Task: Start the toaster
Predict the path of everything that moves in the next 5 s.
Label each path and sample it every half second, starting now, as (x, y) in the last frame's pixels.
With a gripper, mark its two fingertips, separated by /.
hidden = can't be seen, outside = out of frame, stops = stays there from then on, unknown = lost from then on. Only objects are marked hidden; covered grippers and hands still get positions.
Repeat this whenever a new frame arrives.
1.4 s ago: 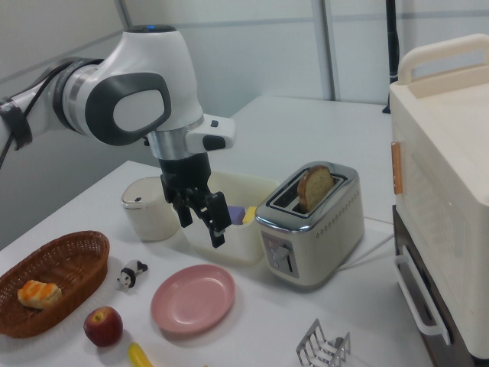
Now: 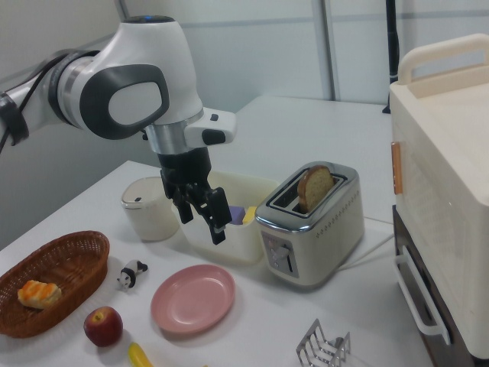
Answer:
toaster lever: (280, 253) (280, 253) (280, 253) (280, 253) (281, 255) (282, 260) (283, 264) (282, 261) (280, 253) stops
slice of bread: (316, 193) (316, 193) (316, 193) (316, 193) (316, 195) (317, 200) (318, 205) (317, 201) (316, 193) stops
gripper: (219, 241)/(190, 222) (219, 243)/(190, 224) (220, 246)/(191, 228) (228, 241)/(200, 225) (250, 235)/(240, 231) (273, 244)/(273, 244) (282, 262)/(282, 262) (283, 266)/(283, 266) (277, 247)/(276, 247) (240, 247)/(221, 240) (232, 244)/(202, 232)

